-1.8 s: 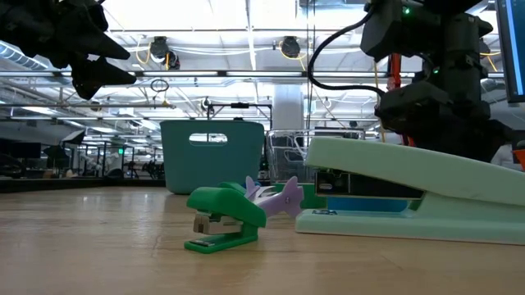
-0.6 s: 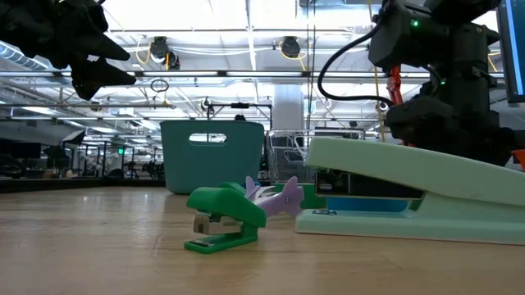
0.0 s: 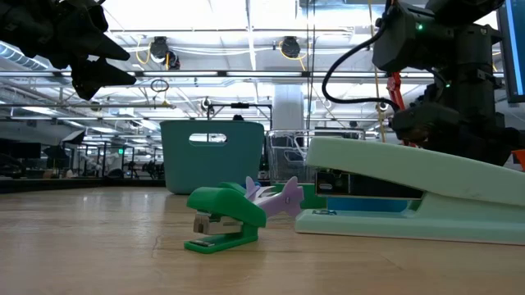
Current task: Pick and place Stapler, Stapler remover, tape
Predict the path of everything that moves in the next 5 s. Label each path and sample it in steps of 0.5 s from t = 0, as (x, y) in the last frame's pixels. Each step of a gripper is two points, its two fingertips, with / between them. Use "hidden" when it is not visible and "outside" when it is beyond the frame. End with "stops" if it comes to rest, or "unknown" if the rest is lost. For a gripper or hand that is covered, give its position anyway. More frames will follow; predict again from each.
yellow tape roll: hidden hidden hidden hidden hidden hidden hidden hidden (396, 120) (344, 71) (283, 30)
robot's left gripper: (135, 78)/(128, 56) (135, 78)/(128, 56) (135, 78)/(128, 56) (136, 78)/(129, 56) (136, 78)/(130, 57) (137, 78)/(131, 56) (137, 78)/(131, 56) (137, 78)/(131, 56) (141, 66)/(135, 42) (153, 35)/(146, 5) (184, 32)/outside
robot's right gripper: (459, 211)/(470, 211) (458, 210)/(470, 211) (436, 183)/(456, 187) (470, 180)/(490, 185) (478, 197)/(496, 201) (483, 208)/(500, 211) (478, 210)/(485, 211) (440, 203)/(446, 205) (413, 154)/(419, 158) (324, 54)/(326, 63) (275, 28)/(275, 37)

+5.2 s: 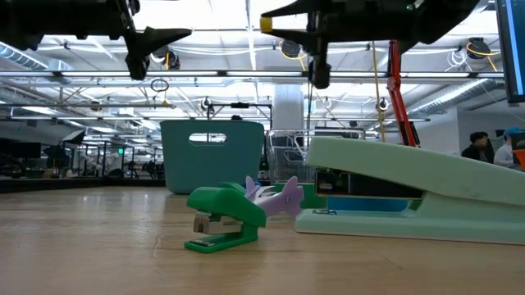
yellow tape roll: (266, 24) (258, 15) (250, 7) (249, 2) (249, 0) (249, 2) (249, 3) stops
robot's left gripper: (191, 28)/outside (220, 18)/outside (245, 23)/outside (245, 20)/outside (248, 26)/outside (259, 28)/outside (262, 29)/outside (263, 20)/(265, 3) stops
robot's right gripper: (261, 18)/(261, 28) (243, 5)/(242, 15) outside/(245, 8) outside/(244, 5) outside/(244, 2) outside/(244, 1) outside/(245, 5) stops

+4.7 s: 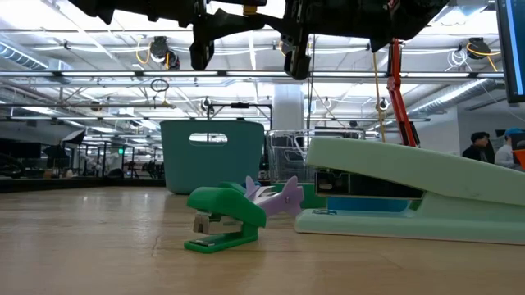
robot's left gripper: (264, 19)/(265, 2) (264, 19)/(265, 2) (263, 19)/outside (252, 16)/outside (252, 24)/outside (255, 20)/outside (256, 22)/outside (256, 18)/outside (255, 16)/outside (255, 14)/outside (256, 11)/outside
robot's right gripper: outside/(245, 8) outside/(246, 10) (248, 3)/(248, 13) (251, 14)/(251, 23) (249, 6)/(248, 15) (247, 1)/(247, 10) stops

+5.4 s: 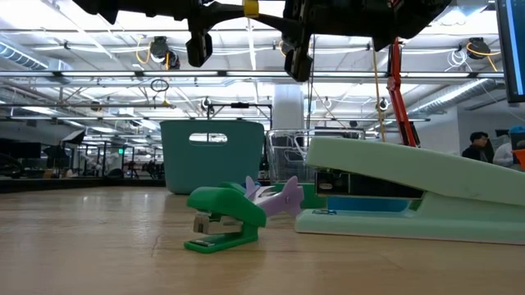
yellow tape roll: (251, 8) (251, 8) (250, 8) (251, 12) (251, 20) (250, 29) (233, 57) (230, 105) hidden hidden hidden
robot's left gripper: (256, 6)/outside (256, 6)/outside (256, 6)/outside (255, 7)/outside (256, 15)/(256, 9) (254, 25)/(254, 19) (236, 52)/(237, 47) (231, 106)/(233, 103) (240, 131)/(243, 129) (240, 139)/(243, 137) (239, 152)/(242, 150)
robot's right gripper: (246, 1)/(245, 11) outside/(245, 12) (246, 3)/(245, 16) (246, 0)/(245, 22) (248, 6)/(246, 32) (252, 9)/(250, 36) (262, 21)/(259, 47) (266, 12)/(263, 39) (270, 1)/(264, 27) (307, 25)/(300, 47) (359, 42)/(353, 60)

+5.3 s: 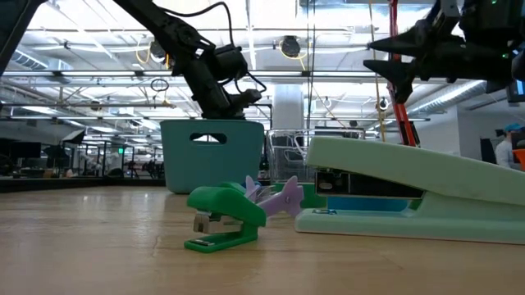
robot's left gripper: (239, 153)/(243, 151) (242, 166)/(246, 164) (241, 165)/(244, 164) (235, 174)/(241, 172) (239, 174)/(245, 171) (241, 170)/(247, 167) (237, 170)/(243, 167) (237, 170)/(245, 167) (230, 162)/(251, 152) (237, 81)/(254, 65) (228, 88)/(237, 69)
robot's right gripper: (369, 46)/(363, 63) (370, 45)/(364, 61) (370, 43)/(364, 59) (370, 43)/(364, 59) (371, 39)/(365, 55) (371, 38)/(365, 55) (371, 39)/(365, 55) (371, 39)/(365, 56) (371, 38)/(365, 55) (374, 24)/(367, 44) (374, 24)/(367, 44)

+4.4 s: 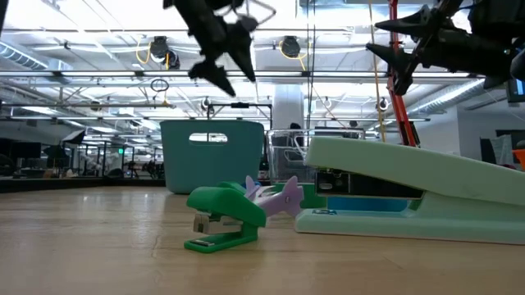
small blue stapler: (253, 190) (253, 190) (253, 190) (253, 190) (253, 190) (253, 190) (253, 190) (253, 190) (253, 190) (253, 189) (252, 164)
robot's left gripper: (234, 94)/(253, 80) (233, 81)/(245, 61) (232, 95)/(225, 82) (242, 144)/(231, 140) (259, 156)/(248, 155) (260, 122)/(251, 117) (256, 165)/(246, 162) (265, 167)/(257, 172) (257, 188)/(247, 197) (257, 189)/(254, 192) (250, 168)/(248, 169)

